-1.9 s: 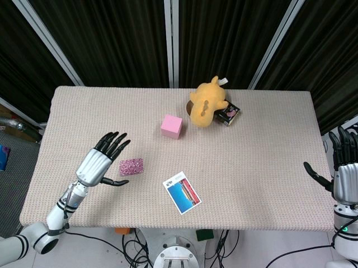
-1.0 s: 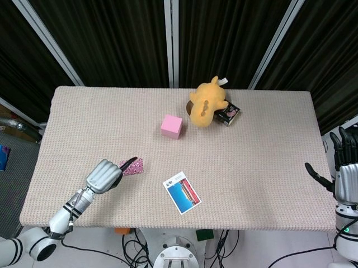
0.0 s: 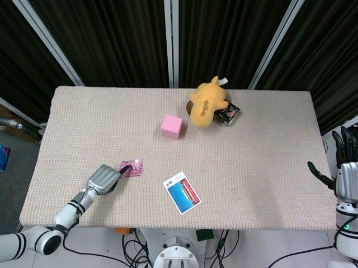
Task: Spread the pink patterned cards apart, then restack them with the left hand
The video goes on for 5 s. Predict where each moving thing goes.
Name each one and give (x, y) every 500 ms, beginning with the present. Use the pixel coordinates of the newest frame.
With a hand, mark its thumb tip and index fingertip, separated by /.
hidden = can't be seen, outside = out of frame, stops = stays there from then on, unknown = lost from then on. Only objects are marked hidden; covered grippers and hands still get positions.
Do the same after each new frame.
pink patterned card: (131, 170) (131, 178) (133, 185) stops
pink patterned card: (131, 166) (131, 166) (131, 166) (131, 166) (130, 166) (123, 166) (106, 166) (102, 165) stops
left robot hand: (118, 180)/(131, 166) (118, 188)/(131, 175) (120, 193)/(133, 181) (120, 185)/(133, 172) (119, 181)/(132, 166) (113, 181)/(125, 166) (98, 182)/(110, 166) (91, 179)/(101, 162) (111, 173)/(112, 145) (128, 173)/(127, 147) (137, 173)/(135, 150)
right robot hand: (308, 162)/(333, 131) (308, 163)/(333, 132) (308, 163)/(332, 132) (307, 163)/(332, 133) (307, 163)/(331, 133) (307, 163)/(330, 133) (302, 164)/(325, 134) (303, 164)/(326, 134) (305, 164)/(329, 133) stops

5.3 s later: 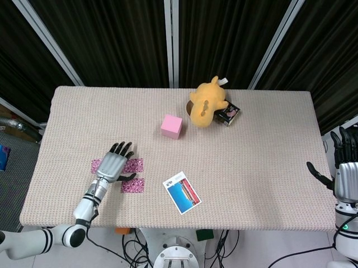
pink patterned card: (132, 166) (132, 166) (132, 166) (132, 166) (130, 168) (127, 175) (125, 183) (134, 185) stops
left robot hand: (136, 174)/(134, 153) (133, 174)/(134, 154) (132, 173)/(133, 157) (130, 173)/(132, 157) (127, 175)/(130, 160) (125, 182)/(127, 166) (124, 190)/(123, 175) (132, 193)/(131, 178) (132, 193)/(133, 175) (131, 193)/(134, 172) (121, 184)/(124, 162)
right robot hand: (307, 162)/(332, 131) (307, 162)/(331, 132) (306, 162)/(329, 132) (306, 162)/(329, 132) (305, 162)/(329, 132) (304, 162)/(327, 132) (302, 163)/(325, 133) (306, 165)/(329, 135) stops

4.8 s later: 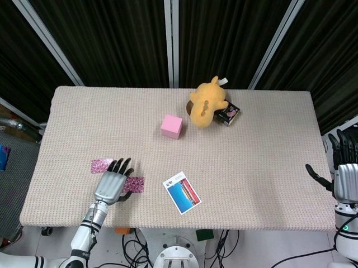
pink patterned card: (102, 165) (102, 165) (102, 165) (102, 165) (102, 165) (101, 166) (106, 165) (117, 173) (129, 184) (133, 185) (134, 185)
left robot hand: (131, 192)/(134, 170) (105, 172)/(109, 150) (100, 173)/(101, 151) (101, 174)/(102, 154) (99, 173)/(100, 156) (98, 173)/(99, 157) (101, 172)/(103, 157) (115, 181)/(112, 168) (125, 192)/(125, 177) (128, 192)/(131, 176) (128, 191)/(130, 174)
right robot hand: (306, 165)/(329, 134) (307, 165)/(330, 134) (307, 165)/(330, 134) (305, 165)/(328, 134) (304, 164)/(326, 134) (303, 164)/(324, 135) (303, 164)/(324, 134) (300, 163)/(321, 133) (302, 165)/(323, 134) stops

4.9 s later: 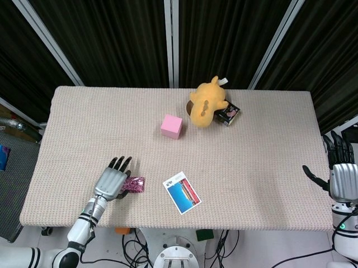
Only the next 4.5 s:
left robot hand: (128, 191)/(130, 174) (128, 192)/(130, 175) (127, 193)/(131, 175) (128, 195)/(133, 173) (130, 195)/(135, 173) (129, 194)/(134, 174) (129, 195)/(133, 174) (121, 193)/(124, 170) (86, 183)/(78, 156) (64, 178)/(50, 148)
right robot hand: (303, 166)/(324, 136) (304, 165)/(324, 135) (303, 165)/(323, 135) (303, 165)/(323, 135) (304, 165)/(324, 135) (304, 165)/(324, 135) (303, 166)/(323, 135) (304, 169)/(323, 138) (309, 183)/(323, 151) (312, 192)/(323, 159)

